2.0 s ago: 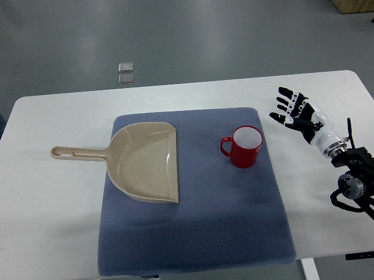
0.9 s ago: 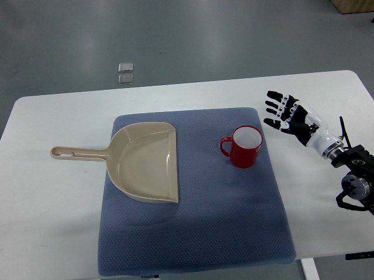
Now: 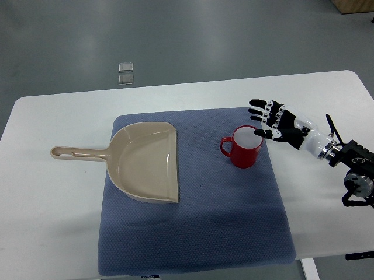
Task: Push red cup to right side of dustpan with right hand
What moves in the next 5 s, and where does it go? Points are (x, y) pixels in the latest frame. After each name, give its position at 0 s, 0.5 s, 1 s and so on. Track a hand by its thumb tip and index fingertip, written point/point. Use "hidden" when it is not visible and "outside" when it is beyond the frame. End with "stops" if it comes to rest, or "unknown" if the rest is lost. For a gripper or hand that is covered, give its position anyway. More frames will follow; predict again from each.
red cup: (244, 146) (244, 146) (244, 146) (244, 146) (244, 146) (244, 146) (244, 146) (242, 147) (234, 149) (226, 150) (214, 150)
right robot hand: (255, 132)/(250, 102) (252, 139)/(247, 108) (248, 146)/(241, 115) (245, 152)/(236, 120) (244, 154)/(235, 122) (243, 155)/(234, 123) (240, 155)/(232, 123) (235, 154)/(228, 124) (227, 153)/(220, 124) (218, 152)/(211, 124) (205, 151)/(200, 123)

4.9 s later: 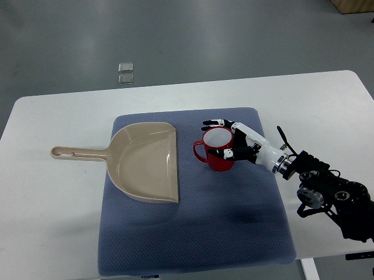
red cup: (217, 149) (202, 150) (198, 151) (194, 151) (191, 151) (191, 151) (190, 151) (188, 151) (185, 154) (185, 156) (184, 158)
right robot hand: (209, 151)/(203, 123) (192, 153)/(188, 124) (187, 152)/(185, 124) (183, 151)/(181, 123) (180, 151)/(179, 123) (179, 151)/(178, 123) (178, 152)/(177, 124) (175, 153)/(174, 124) (172, 156)/(170, 127) (172, 162)/(169, 129) (170, 167)/(167, 131)

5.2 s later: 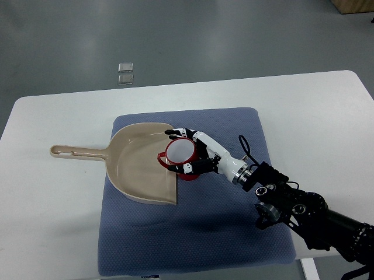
red cup: (182, 159) (180, 161) (182, 161) (188, 160) (191, 158) stops
right robot hand: (168, 168)/(165, 132) (167, 170)/(164, 134) (170, 171)/(167, 135) (180, 170)/(177, 135) (190, 169)/(186, 134) (197, 169)/(193, 135) (203, 170)/(199, 135) (205, 169)/(201, 135) (224, 155)/(223, 123) (246, 126)/(253, 98) (257, 114)/(270, 90)

